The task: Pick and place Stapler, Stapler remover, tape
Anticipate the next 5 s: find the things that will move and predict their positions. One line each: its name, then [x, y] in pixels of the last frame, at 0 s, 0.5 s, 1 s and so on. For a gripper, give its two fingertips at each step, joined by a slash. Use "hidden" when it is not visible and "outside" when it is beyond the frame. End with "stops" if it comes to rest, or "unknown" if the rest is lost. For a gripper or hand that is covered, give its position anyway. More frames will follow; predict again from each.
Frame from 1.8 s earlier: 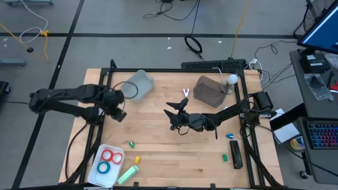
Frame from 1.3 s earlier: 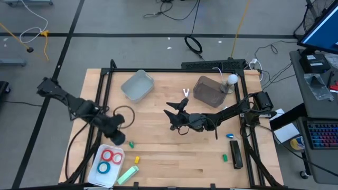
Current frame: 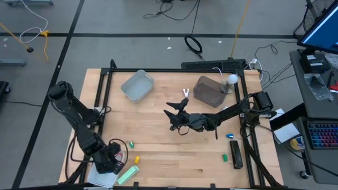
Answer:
robot's left gripper: [114, 169]/[115, 170] [113, 173]/[114, 173] [113, 171]/[116, 173] [107, 174]/[111, 176] [125, 161]/[126, 163] [134, 146]/[135, 148] [133, 149]/[134, 152] [140, 155]/[141, 157] [147, 162]/[148, 164] [149, 161]/[150, 164] [149, 159]/[151, 168]
robot's right gripper: [164, 110]/[166, 103] [164, 110]/[166, 103] [164, 110]/[166, 103] [164, 110]/[166, 104] [166, 108]/[169, 101] [170, 108]/[172, 102] [171, 109]/[173, 103] stops

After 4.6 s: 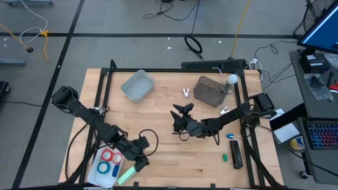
robot's left gripper: [149, 161]/[150, 165] [149, 158]/[151, 168] [143, 157]/[147, 168] [134, 161]/[139, 173] [131, 163]/[137, 174] [129, 164]/[135, 175] [130, 165]/[136, 175] [130, 165]/[135, 176] [130, 165]/[135, 176] [130, 165]/[135, 176] [129, 165]/[133, 173]

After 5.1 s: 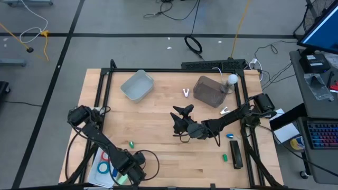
mint green stapler: [127, 175] [129, 173] [141, 138] [153, 104] [162, 83] [171, 72] [177, 63] [177, 64] [179, 69] [181, 71] [185, 71]
robot's left gripper: [129, 165]/[133, 172] [133, 168]/[135, 172] [144, 148]/[147, 152] [156, 96]/[159, 98] [168, 76]/[172, 78] [172, 65]/[175, 66] [174, 58]/[176, 58] [175, 59]/[177, 58] [177, 64]/[179, 63] [179, 65]/[181, 65] [183, 65]/[185, 65]
robot's right gripper: [170, 113]/[173, 107] [170, 113]/[173, 107] [171, 117]/[173, 111] [172, 122]/[173, 117] [177, 110]/[182, 105] [180, 108]/[186, 103] [181, 101]/[186, 96] [181, 99]/[186, 95] [181, 97]/[187, 93] [180, 98]/[187, 93] [180, 95]/[188, 88]

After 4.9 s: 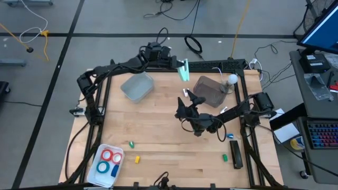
mint green stapler: [184, 70] [186, 72] [187, 73] [189, 75] [189, 75] [190, 75] [190, 75] [190, 75] [190, 77] [183, 85] [181, 87]
robot's left gripper: [183, 64]/[184, 64] [185, 66]/[187, 66] [186, 67]/[188, 67] [188, 70]/[189, 70] [189, 72]/[190, 73] [189, 75]/[191, 75] [189, 76]/[190, 77] [188, 76]/[190, 77] [188, 73]/[191, 74] [188, 70]/[190, 71] [180, 78]/[180, 78]
robot's right gripper: [179, 96]/[187, 89] [182, 87]/[190, 81] [183, 83]/[191, 78] [185, 83]/[189, 80] [186, 83]/[189, 81] [188, 82]/[188, 82] [190, 82]/[190, 82] [190, 82]/[190, 82] [190, 82]/[190, 82] [191, 83]/[191, 83] [190, 85]/[190, 85]

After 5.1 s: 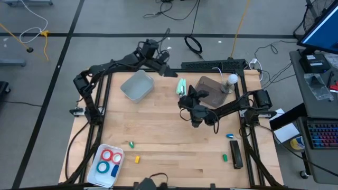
robot's left gripper: [177, 75]/[178, 76] [164, 74]/[168, 76] [159, 71]/[163, 75] [157, 69]/[161, 74] [162, 77]/[164, 80] [160, 68]/[162, 72] stops
robot's right gripper: [190, 85]/[190, 85] [188, 83]/[188, 83] [177, 86]/[177, 86] [173, 76]/[175, 74] [175, 65]/[180, 61] [173, 72]/[178, 69] [175, 73]/[181, 72] [175, 80]/[181, 78] [177, 80]/[183, 79] [177, 84]/[183, 82] [177, 85]/[182, 84]

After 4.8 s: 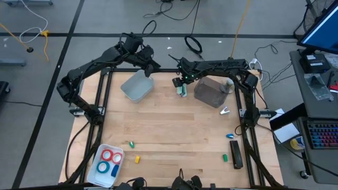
mint green stapler: [181, 87] [181, 88] [182, 87] [182, 87] [183, 85] [184, 84] [185, 84] [186, 84] [186, 85] [182, 77] [198, 77]
robot's right gripper: [177, 85]/[183, 84] [177, 84]/[180, 84] [178, 83]/[181, 82] [178, 82]/[181, 82] [178, 78]/[178, 78] [177, 74]/[180, 72] [179, 78]/[184, 74] [181, 82]/[185, 77] [182, 85]/[184, 80] [178, 77]/[180, 75] [192, 74]/[194, 71]

